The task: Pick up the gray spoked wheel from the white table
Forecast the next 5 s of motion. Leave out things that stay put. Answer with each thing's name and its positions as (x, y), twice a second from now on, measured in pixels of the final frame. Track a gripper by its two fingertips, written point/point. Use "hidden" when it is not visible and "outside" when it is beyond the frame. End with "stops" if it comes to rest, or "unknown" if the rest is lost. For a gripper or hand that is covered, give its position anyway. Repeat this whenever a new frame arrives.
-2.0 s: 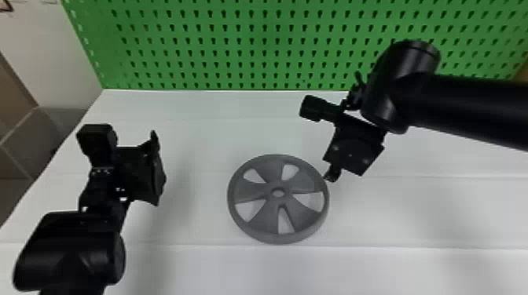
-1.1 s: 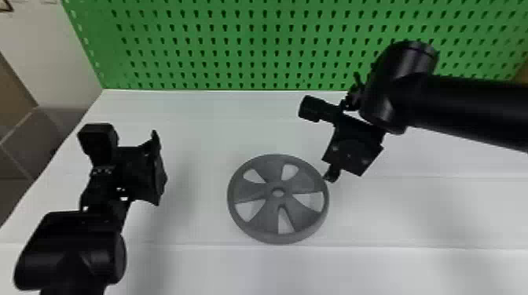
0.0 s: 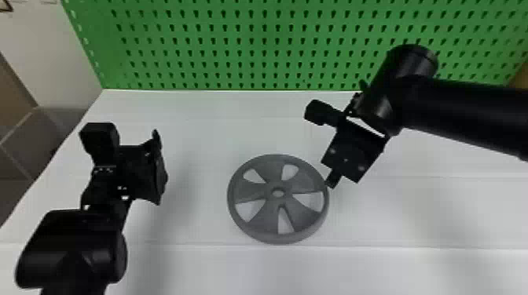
robot's left gripper: (122, 133)/(157, 133) (127, 131)/(162, 132) (128, 131)/(163, 131) (132, 130)/(167, 132) (134, 129)/(169, 131) (134, 130)/(169, 132) (135, 128)/(170, 130) (135, 127)/(170, 129) (134, 126)/(169, 129) (132, 125)/(168, 127) (128, 124)/(164, 126)
robot's right gripper: (329, 188)/(340, 168) (325, 191)/(341, 176) (326, 191)/(345, 180) (322, 193)/(345, 185) (316, 190)/(341, 187) (318, 188)/(344, 186) (319, 189)/(345, 188) (317, 196)/(344, 197) (306, 197)/(332, 199) (305, 197)/(331, 198) (308, 193)/(333, 193)

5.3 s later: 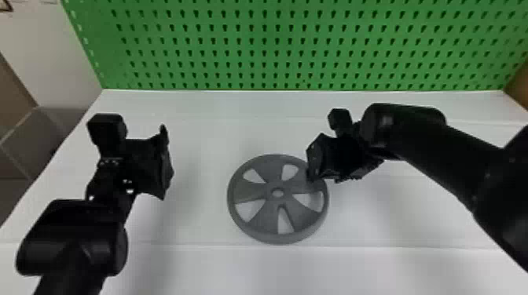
robot's left gripper: (130, 126)/(165, 128) (128, 132)/(162, 132) (124, 136)/(158, 135) (104, 146)/(148, 138) (104, 155)/(147, 144) (104, 161)/(146, 150) (106, 163)/(147, 152) stops
robot's right gripper: (309, 182)/(333, 182) (313, 171)/(337, 172) (318, 159)/(343, 160) (323, 146)/(357, 147) (326, 140)/(361, 138) (331, 137)/(366, 133) stops

